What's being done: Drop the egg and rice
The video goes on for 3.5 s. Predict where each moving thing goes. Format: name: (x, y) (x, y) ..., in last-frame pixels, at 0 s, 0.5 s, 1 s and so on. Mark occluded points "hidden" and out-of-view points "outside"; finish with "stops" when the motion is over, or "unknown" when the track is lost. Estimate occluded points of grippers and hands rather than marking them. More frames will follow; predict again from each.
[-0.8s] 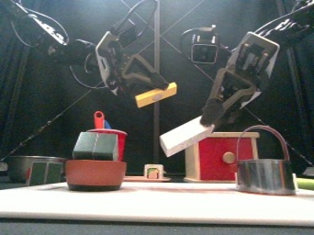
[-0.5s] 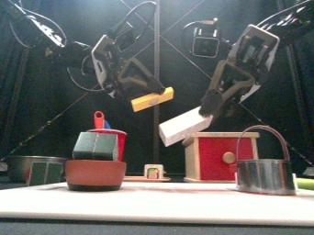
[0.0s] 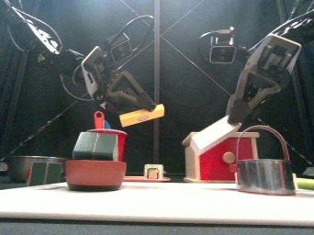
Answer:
yellow egg block: (142, 116) (138, 130) (135, 139) (134, 147) (149, 139) (149, 135) (138, 139) (139, 162)
white rice block: (215, 135) (230, 153) (236, 168) (239, 179) stops
robot's left gripper: (138, 99) (137, 113) (132, 123) (133, 131) (149, 126) (160, 112) (135, 123) (141, 141)
robot's right gripper: (235, 112) (247, 129) (257, 146) (255, 143) (252, 141) (256, 144) (257, 150) (255, 150)

